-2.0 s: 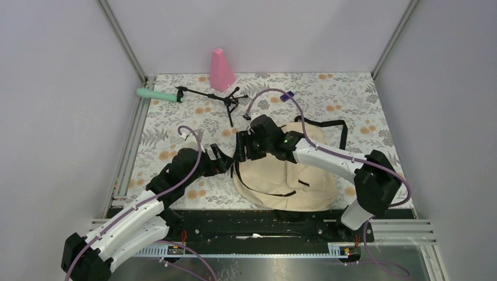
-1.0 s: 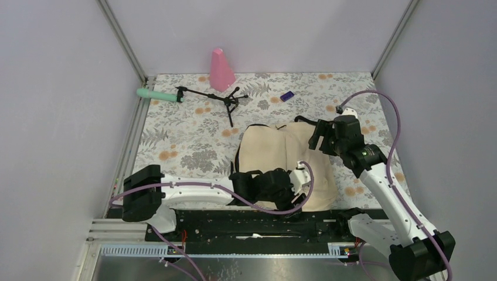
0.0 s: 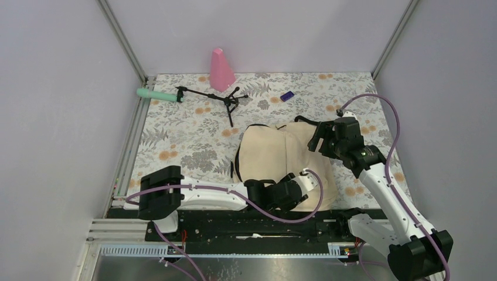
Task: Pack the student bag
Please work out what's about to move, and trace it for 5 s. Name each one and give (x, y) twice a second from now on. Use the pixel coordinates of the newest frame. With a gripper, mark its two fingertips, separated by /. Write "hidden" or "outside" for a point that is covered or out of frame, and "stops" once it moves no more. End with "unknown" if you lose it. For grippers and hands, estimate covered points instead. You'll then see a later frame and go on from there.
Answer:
robot's left gripper: (288, 189)/(294, 199) (287, 191)/(292, 199) (287, 192)/(287, 192) (284, 188)/(284, 188) (276, 185)/(276, 186) (272, 185)/(272, 185) (265, 181)/(265, 181) (253, 174)/(253, 174) (240, 165)/(240, 165) (236, 155)/(236, 155) (239, 157)/(240, 157)
robot's right gripper: (309, 144)/(327, 149) (309, 145)/(327, 150) (309, 145)/(328, 151) (309, 155)/(328, 160) (302, 163)/(317, 166) (286, 169)/(297, 169) (288, 170)/(289, 170) (292, 167)/(292, 167) (295, 164)/(295, 164) (296, 164)/(296, 164) (288, 163)/(303, 159)

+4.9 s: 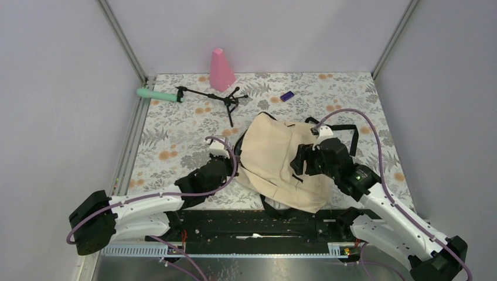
robot's left gripper: (239, 156)/(239, 156) (244, 158)/(244, 158) (241, 158)/(241, 158) (240, 158)/(241, 158) (241, 158)/(241, 158) (239, 155)/(239, 155) (238, 156)/(238, 156) (235, 156)/(236, 155) (232, 153)/(235, 153) (231, 172)/(242, 172) (233, 156)/(247, 152)
robot's right gripper: (290, 164)/(306, 161) (260, 171)/(271, 160) (245, 174)/(256, 161) (242, 170)/(253, 159) (242, 167)/(246, 164) (244, 169)/(245, 168) (247, 174)/(248, 173) (249, 179)/(250, 178) (254, 191)/(255, 190) (264, 198)/(265, 196) (275, 192)/(294, 184)

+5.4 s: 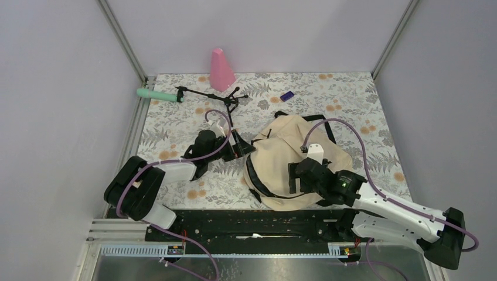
robot's left gripper: (242, 152)/(255, 148) (249, 149)/(257, 148) (254, 154)/(257, 153) (257, 153)/(257, 153) (257, 153)/(257, 153) (257, 154)/(257, 154) (253, 156)/(254, 156) (231, 155)/(243, 157) (238, 170)/(246, 180) (250, 171)/(257, 179) (256, 171)/(261, 178)
robot's right gripper: (290, 183)/(311, 179) (288, 184)/(303, 179) (261, 196)/(270, 187) (258, 194)/(265, 186) (260, 192)/(265, 186) (264, 191)/(265, 190) (261, 187)/(261, 187) (254, 183)/(254, 183) (255, 170)/(255, 170) stops

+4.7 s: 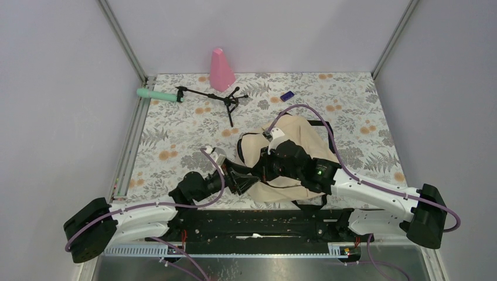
robot's left gripper: (253, 169)/(259, 176) (259, 173)/(262, 176) (261, 174)/(261, 174) (260, 175)/(261, 175) (261, 174)/(261, 175) (249, 161)/(250, 161) (240, 153)/(240, 153) (243, 140)/(243, 140) (243, 149)/(244, 149) (243, 154)/(243, 154) (242, 155)/(242, 155)
robot's right gripper: (252, 169)/(252, 169) (251, 169)/(251, 169) (250, 166)/(259, 163) (267, 185)/(278, 174) (261, 184)/(262, 182) (263, 181)/(263, 181) (270, 184)/(270, 184) (281, 184)/(282, 183) (273, 180)/(289, 167) (244, 177)/(256, 165) (247, 171)/(251, 167)

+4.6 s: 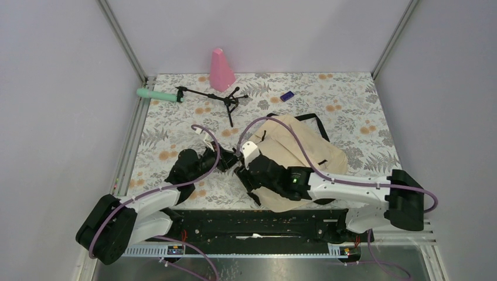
beige backpack: (291, 164) (291, 165) (291, 165) (292, 168) (295, 168) (298, 168) (298, 167) (297, 164) (296, 149) (299, 140) (299, 140)
robot's left gripper: (242, 154)/(243, 154) (242, 155)/(242, 155) (242, 157)/(242, 157) (245, 158)/(245, 158) (251, 153)/(251, 153) (256, 146)/(256, 147) (257, 146)/(257, 146) (231, 127)/(247, 131) (201, 131)/(220, 130) (186, 140)/(207, 135) (164, 138)/(187, 131)
robot's right gripper: (241, 178)/(252, 167) (249, 169)/(249, 169) (252, 174)/(252, 174) (260, 183)/(260, 183) (271, 187)/(271, 187) (282, 187)/(282, 187) (285, 185)/(285, 185) (276, 179)/(276, 179) (267, 144)/(267, 144) (278, 117)/(297, 119) (322, 122)/(345, 124)

